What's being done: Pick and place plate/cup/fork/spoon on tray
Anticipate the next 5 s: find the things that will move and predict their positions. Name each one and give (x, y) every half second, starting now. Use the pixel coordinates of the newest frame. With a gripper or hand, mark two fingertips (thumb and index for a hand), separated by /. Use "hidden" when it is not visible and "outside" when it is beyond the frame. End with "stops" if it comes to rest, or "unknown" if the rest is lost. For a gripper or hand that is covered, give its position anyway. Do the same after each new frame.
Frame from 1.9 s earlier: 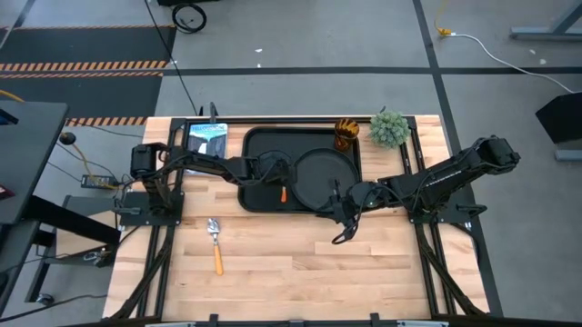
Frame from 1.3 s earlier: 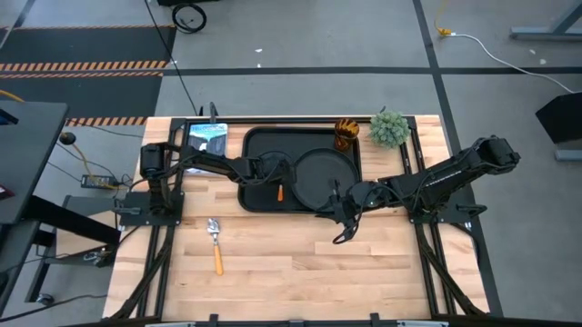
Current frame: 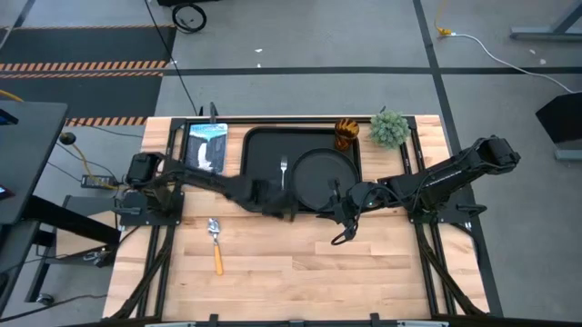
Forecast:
spoon with light orange handle: (216, 246) (216, 246) (216, 246) (215, 246) (216, 245) (222, 242) (232, 232) (246, 215) (261, 195) (270, 177) (269, 176)
robot's left gripper: (277, 210)/(280, 212) (241, 240)/(245, 240) (220, 247)/(223, 247) (214, 250)/(223, 250) (218, 250)/(222, 250) (222, 247)/(225, 247) (229, 238)/(232, 238) (244, 215)/(247, 216) (261, 195)/(264, 196) (270, 179)/(274, 180) (268, 178)/(271, 178)

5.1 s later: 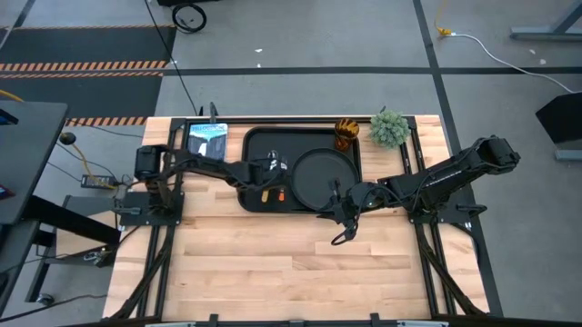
robot's left gripper: (268, 180)/(271, 180) (267, 180)/(272, 181) (271, 180)/(276, 181) (274, 171)/(279, 175) (278, 168)/(283, 173) (276, 155)/(281, 160) (259, 144)/(264, 150) (253, 153)/(258, 159) (253, 157)/(258, 163) (241, 143)/(246, 149) (222, 139)/(227, 146)
robot's right gripper: (317, 217)/(316, 214) (317, 217)/(316, 214) (317, 217)/(316, 213) (321, 211)/(320, 208) (333, 205)/(332, 201) (340, 198)/(339, 194) (351, 193)/(350, 189) (358, 189)/(358, 185) (364, 189)/(363, 185) stops

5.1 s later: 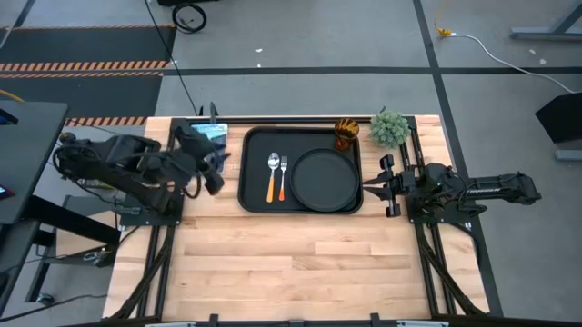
robot's left gripper: (225, 145)/(229, 152) (228, 151)/(232, 157) (225, 157)/(227, 164) (219, 160)/(222, 166) (225, 177)/(226, 184) (225, 174)/(226, 181) (227, 178)/(227, 184) stops

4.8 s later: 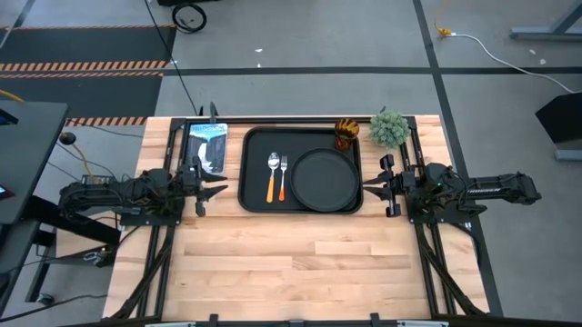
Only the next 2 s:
human hand: outside (10, 277)/(18, 285) (1, 277)/(5, 283) stops

